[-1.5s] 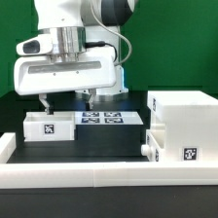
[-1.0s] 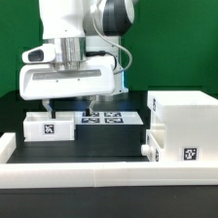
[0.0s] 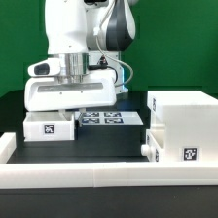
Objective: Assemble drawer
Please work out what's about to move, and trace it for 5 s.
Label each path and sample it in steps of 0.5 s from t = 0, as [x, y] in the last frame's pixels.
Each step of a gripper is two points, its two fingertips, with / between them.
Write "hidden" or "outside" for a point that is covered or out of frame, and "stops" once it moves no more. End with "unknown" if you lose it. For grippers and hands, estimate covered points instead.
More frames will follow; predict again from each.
small white drawer with knob: [49, 126] [64, 125] [78, 125] [86, 126] [95, 126] [103, 127] [107, 127] [112, 127] [118, 128] [125, 129] [128, 129]
gripper: [70, 128]/[74, 127] [74, 128]/[75, 128] [97, 125]/[99, 125] [104, 125]/[105, 125] [102, 124]/[103, 124] [104, 124]/[105, 123] [104, 123]/[104, 123] [107, 123]/[107, 123] [112, 124]/[112, 123] [114, 124]/[114, 123] [116, 123]/[116, 122]

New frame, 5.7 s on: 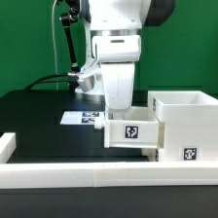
small white drawer with knob: [130, 128] [131, 128] [133, 129] [139, 129] [140, 129] [140, 130] [141, 130] [141, 130] [141, 130] [141, 129] [144, 129]
gripper: [118, 123]/[118, 123] [119, 124]/[119, 123] [120, 125]/[120, 124] [125, 126]/[124, 125] [129, 126]/[128, 125] [129, 128]/[128, 123] [129, 117]/[127, 107] [105, 109]/[107, 99] [94, 123]/[96, 111] [110, 131]/[111, 117] [109, 132]/[110, 118]

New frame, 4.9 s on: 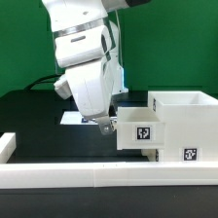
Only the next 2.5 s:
small white drawer with knob: [141, 129] [153, 129] [166, 128] [179, 128] [182, 128] [182, 128]
gripper: [108, 131]/[109, 118] [130, 135]/[123, 122] [130, 136]/[123, 123] [152, 134]/[144, 120] [133, 134]/[127, 120] [103, 106]/[104, 98]

